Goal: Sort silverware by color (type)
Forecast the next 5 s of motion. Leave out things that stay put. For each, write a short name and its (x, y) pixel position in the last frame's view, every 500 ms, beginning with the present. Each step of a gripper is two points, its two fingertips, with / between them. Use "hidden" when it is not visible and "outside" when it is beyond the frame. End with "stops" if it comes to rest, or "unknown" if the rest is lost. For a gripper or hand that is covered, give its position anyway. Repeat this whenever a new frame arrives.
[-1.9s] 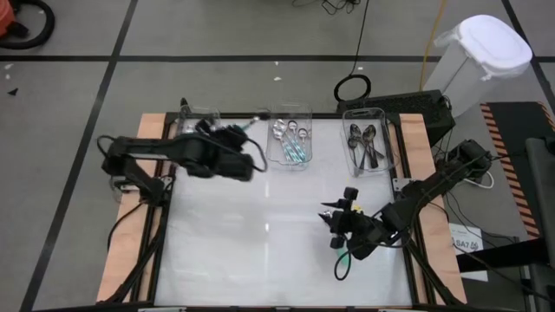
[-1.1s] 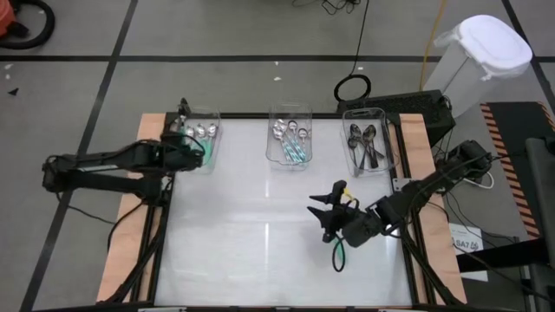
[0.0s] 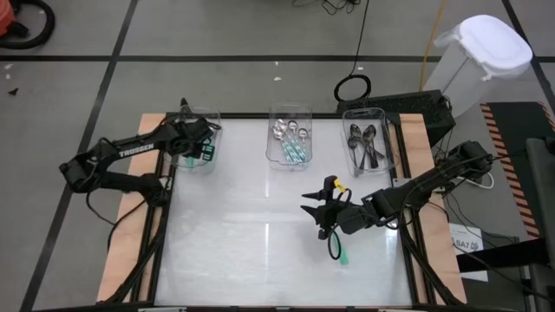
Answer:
robot's left gripper: (189, 150)/(195, 151) (190, 150)/(195, 151) (190, 149)/(196, 151) (188, 144)/(196, 147) (210, 140)/(218, 145) (236, 164)/(243, 171) (250, 190)/(255, 199) (256, 199)/(261, 208) (259, 199)/(264, 208) (259, 196)/(264, 205) (261, 202)/(265, 211)
robot's right gripper: (301, 204)/(302, 195) (301, 204)/(302, 195) (301, 204)/(302, 195) (302, 204)/(303, 195) (310, 203)/(312, 194) (326, 217)/(329, 208) (334, 236)/(338, 228) (333, 241)/(337, 233) stops

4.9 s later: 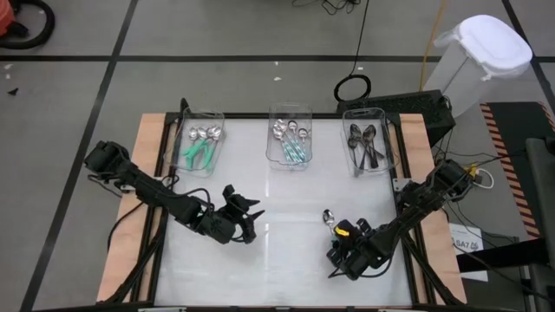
green-handled spoon: (336, 237) (334, 236) (325, 227) (315, 216) (304, 206) (288, 206) (282, 205) stops
robot's left gripper: (261, 202)/(265, 211) (261, 202)/(265, 211) (262, 203)/(266, 212) (265, 203)/(269, 212) (267, 202)/(271, 211) (270, 210)/(274, 221) (276, 209)/(280, 219) (279, 208)/(283, 218) (285, 206)/(289, 216) (286, 205)/(288, 209) (284, 205)/(285, 208)
robot's right gripper: (333, 240)/(338, 234) (333, 234)/(336, 232) (328, 224)/(329, 223) (312, 215)/(313, 212) (299, 200)/(301, 198) (283, 203)/(284, 200) (277, 202)/(279, 200) (275, 197)/(277, 194) (274, 199)/(275, 197) (274, 199)/(275, 197) (281, 203)/(287, 195)

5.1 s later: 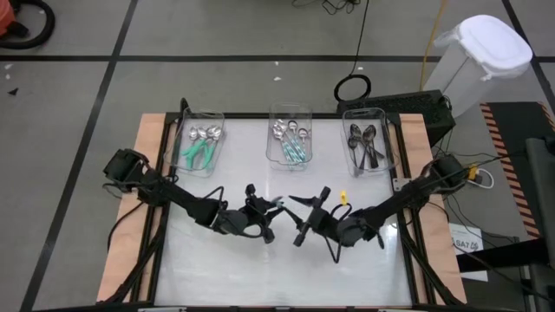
green-handled spoon: (279, 205) (274, 197) (255, 168) (229, 142) (201, 129) (197, 134) (197, 138) stops
robot's left gripper: (284, 204)/(286, 207) (280, 197)/(281, 200) (259, 173)/(261, 176) (229, 155)/(231, 157) (197, 144)/(200, 145) (194, 147)/(196, 148) (188, 154)/(191, 155) (187, 154)/(191, 155) (191, 154)/(195, 157) (193, 147)/(201, 152) (221, 143)/(225, 152)
robot's right gripper: (283, 205)/(289, 195) (299, 214)/(302, 203) (312, 234)/(311, 223) (314, 233)/(313, 222) (313, 231)/(312, 220) (314, 231)/(312, 220) (314, 230)/(313, 220) (314, 230)/(313, 220) (314, 230)/(313, 220) (316, 229)/(314, 219) (322, 216)/(321, 206)

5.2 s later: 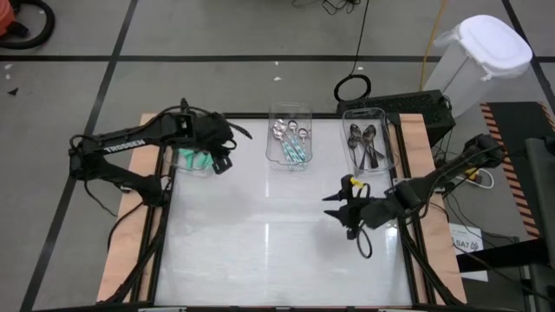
robot's left gripper: (226, 143)/(230, 152) (254, 169)/(255, 175) (263, 186)/(263, 189) (260, 183)/(260, 186) (256, 185)/(256, 188) (250, 184)/(250, 187) (239, 185)/(239, 188) (234, 185)/(234, 188) (230, 185)/(230, 188) (227, 182)/(227, 185) (223, 181)/(224, 185)
robot's right gripper: (324, 211)/(323, 200) (334, 201)/(334, 190) (337, 198)/(337, 197) (339, 198)/(339, 197) (338, 202)/(338, 202) (338, 205)/(338, 205) (338, 202)/(338, 202) (338, 202)/(338, 202) (338, 201)/(338, 201) (339, 197)/(339, 197) (347, 195)/(347, 195)

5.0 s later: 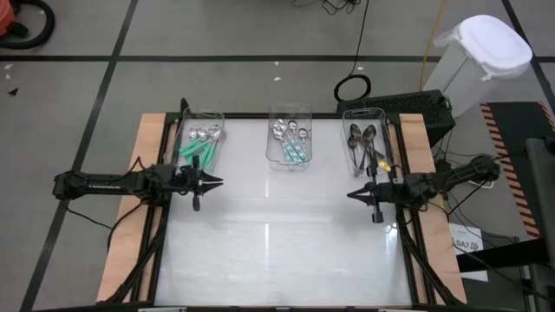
robot's left gripper: (223, 181)/(224, 185) (223, 181)/(224, 184) (223, 182)/(224, 185) (223, 183)/(223, 186) (223, 185)/(223, 188) (219, 187)/(218, 191) (214, 187)/(214, 191) (217, 193)/(216, 196) stops
robot's right gripper: (347, 195)/(347, 195) (349, 193)/(349, 193) (347, 183)/(347, 183) stops

